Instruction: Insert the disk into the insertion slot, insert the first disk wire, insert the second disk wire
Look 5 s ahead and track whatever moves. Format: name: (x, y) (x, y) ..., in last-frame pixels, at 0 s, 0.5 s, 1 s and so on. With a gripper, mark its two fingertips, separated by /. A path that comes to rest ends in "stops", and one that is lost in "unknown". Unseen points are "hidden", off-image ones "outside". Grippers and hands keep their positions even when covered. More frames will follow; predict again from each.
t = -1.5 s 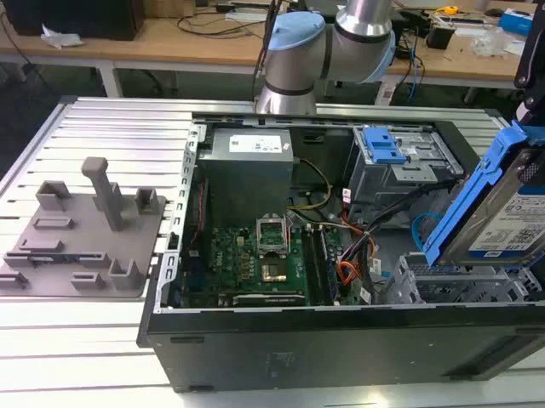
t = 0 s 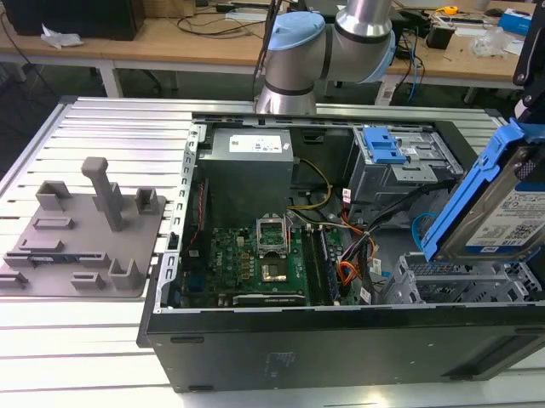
hard disk in blue caddy: (511, 197) (507, 194) (502, 191) (499, 189) (498, 194) (496, 198) (493, 206) (492, 207) (491, 209) stops
gripper: (509, 149)/(527, 172) (506, 145)/(523, 168) (502, 140)/(518, 163) (500, 141)/(516, 164) (499, 147)/(515, 169) (495, 155)/(510, 178) (493, 162)/(508, 185) (491, 165)/(505, 188) (490, 166)/(505, 189) stops

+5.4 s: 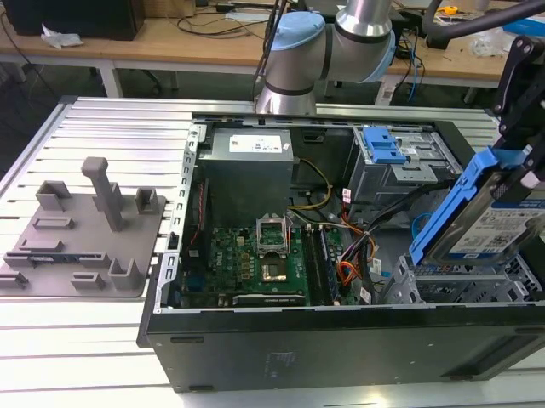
hard disk in blue caddy: (490, 213) (488, 216) (485, 221) (481, 226) (476, 233) (461, 256) (438, 289) stops
gripper: (488, 171)/(502, 194) (485, 174)/(499, 197) (482, 179)/(496, 202) (478, 185)/(491, 208) (472, 194)/(484, 216) (466, 202)/(478, 224) (461, 205)/(475, 233) (458, 196)/(481, 240) stops

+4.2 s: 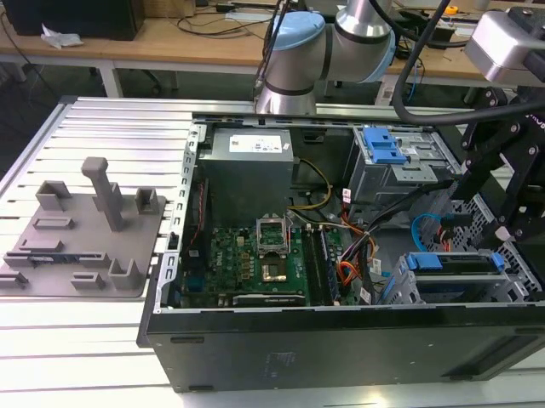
gripper: (458, 196)/(481, 240) (458, 196)/(481, 240) (458, 197)/(481, 240) (466, 198)/(489, 241) (471, 206)/(497, 247) (469, 206)/(499, 241) (463, 196)/(494, 224) (459, 188)/(486, 208) (458, 188)/(476, 200) (471, 195)/(490, 206) (474, 199)/(491, 210)

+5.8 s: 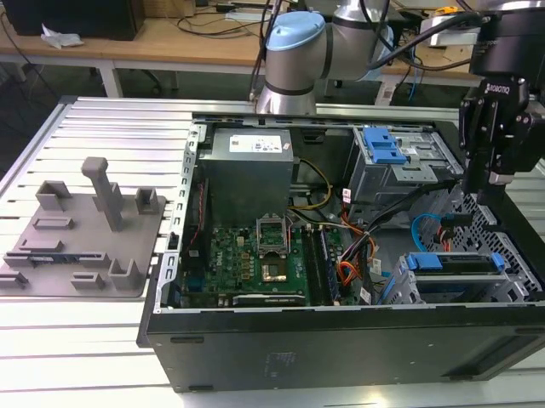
gripper: (472, 191)/(486, 202) (470, 191)/(483, 202) (462, 198)/(476, 209) (457, 204)/(470, 215) (453, 209)/(466, 220) (453, 209)/(465, 220) (453, 208)/(465, 219) (453, 207)/(465, 218) (454, 209)/(464, 219) stops

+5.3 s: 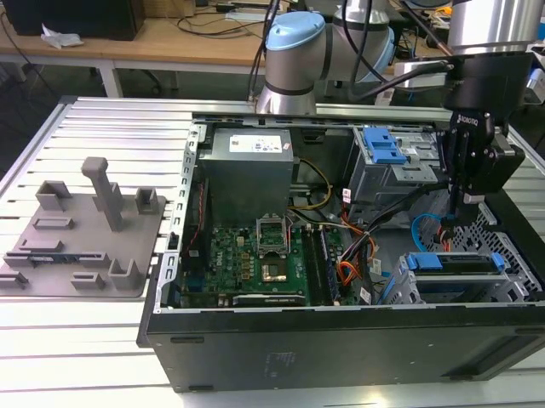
black power connector with red and orange wires: (456, 224) (456, 224) (456, 224) (457, 224) (457, 224) (460, 224) (463, 224) (459, 221) (452, 218) (449, 217) (447, 215)
gripper: (456, 213)/(463, 218) (456, 213)/(463, 218) (458, 214)/(461, 217) (458, 215)/(461, 217) (461, 215)/(464, 217) (465, 215)/(468, 218) (471, 215)/(474, 217) (461, 208)/(463, 211) (454, 205)/(456, 208) (448, 203)/(450, 206) (449, 206)/(451, 209)

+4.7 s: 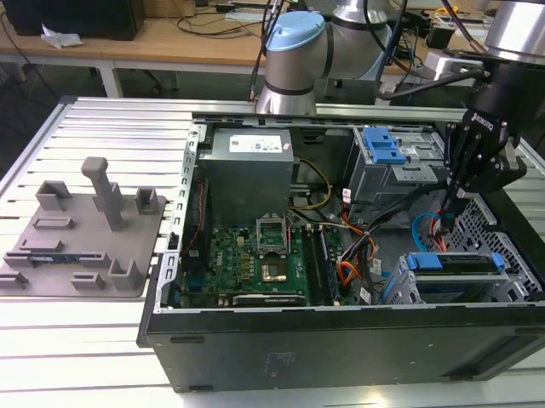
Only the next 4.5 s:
black power connector with red and orange wires: (447, 216) (447, 214) (448, 213) (449, 213) (452, 216) (457, 221) (458, 223) (459, 225) stops
gripper: (448, 205)/(450, 208) (448, 203)/(450, 206) (448, 199)/(450, 202) (451, 202)/(453, 205) (458, 205)/(460, 209) (463, 213)/(465, 217) (464, 214)/(466, 218) (464, 214)/(466, 218) (465, 215)/(468, 219) (467, 217)/(470, 221)

